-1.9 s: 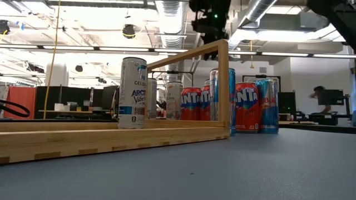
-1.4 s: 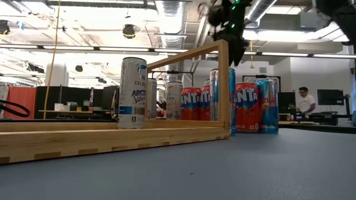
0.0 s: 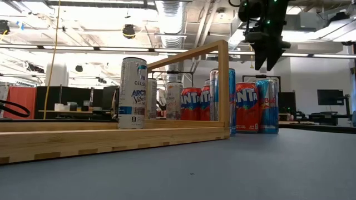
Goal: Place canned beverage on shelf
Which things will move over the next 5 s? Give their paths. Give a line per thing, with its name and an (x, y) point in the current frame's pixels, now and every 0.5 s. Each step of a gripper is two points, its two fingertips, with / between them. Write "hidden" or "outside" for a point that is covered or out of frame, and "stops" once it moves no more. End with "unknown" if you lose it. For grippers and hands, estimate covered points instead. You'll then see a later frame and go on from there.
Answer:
robot's right gripper: (256, 68)/(265, 69) (254, 77)/(264, 77) (256, 80)/(266, 81) (259, 86)/(267, 86) (263, 86)/(267, 86) (269, 75)/(272, 75) (254, 75)/(265, 77) (250, 85)/(263, 86) (251, 86)/(261, 86) (255, 85)/(261, 86) (257, 71)/(263, 72)

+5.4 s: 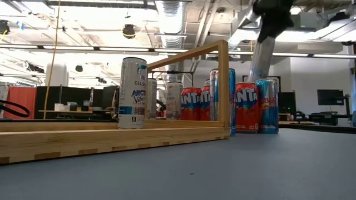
white Celsius Arctic Vibe can: (261, 61) (288, 47) (314, 33) (310, 29) (273, 46) (289, 72) (288, 71) (290, 73) stops
robot's right gripper: (260, 41)/(264, 43) outside/(272, 2) outside outside outside (287, 5)/(253, 19) outside/(245, 23) outside/(250, 21) outside/(286, 3) outside/(279, 10) outside/(288, 23)

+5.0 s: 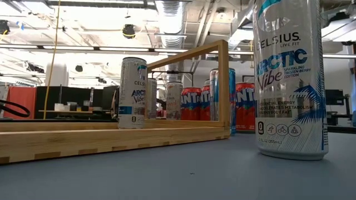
white Celsius Arctic Vibe can: (290, 73) (290, 73) (292, 73) (282, 54) (270, 30) (213, 19) (171, 14) (156, 25) (157, 51) (159, 76) (162, 76)
robot's right gripper: outside/(288, 23) (265, 4)/(289, 31) (274, 10)/(285, 25) (276, 5)/(279, 23) outside outside outside outside (171, 23)/(163, 26) (174, 44)/(163, 43) (180, 48)/(167, 47)

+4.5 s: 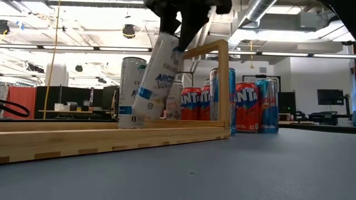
white Celsius Arctic Vibe can: (159, 76) (162, 76) (168, 78) (174, 85) (174, 87) (169, 88) (168, 88) (167, 88) (165, 89) (163, 89) (162, 89)
robot's right gripper: (174, 44)/(163, 43) (180, 48)/(167, 47) (182, 46)/(169, 46) (189, 55)/(174, 56) (189, 55)/(171, 55) (181, 54)/(161, 55) (180, 53)/(161, 55) (178, 51)/(161, 53) (171, 41)/(155, 43) (179, 16)/(165, 22) (177, 30)/(176, 30)

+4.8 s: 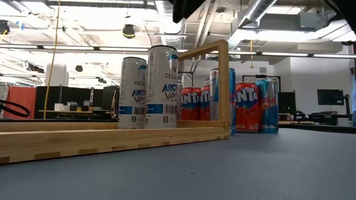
robot's left gripper: outside outside outside outside outside outside outside outside (164, 10)/outside (171, 32)/(170, 18) (170, 42)/(168, 29)
robot's right gripper: (181, 19)/(175, 22) (180, 48)/(180, 49) (171, 50)/(171, 50) (168, 50)/(168, 50) (172, 51)/(172, 51) (168, 51)/(168, 51) (174, 48)/(174, 48) outside outside outside outside

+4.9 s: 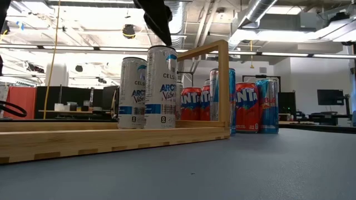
robot's left gripper: (170, 38)/(167, 26) (170, 44)/(166, 32) (169, 53)/(166, 42) (164, 49)/(161, 38) (169, 43)/(168, 33) (171, 50)/(170, 41) (167, 43)/(164, 33) (167, 42)/(165, 31) (169, 51)/(168, 43) (167, 56)/(166, 49) (167, 50)/(162, 44)

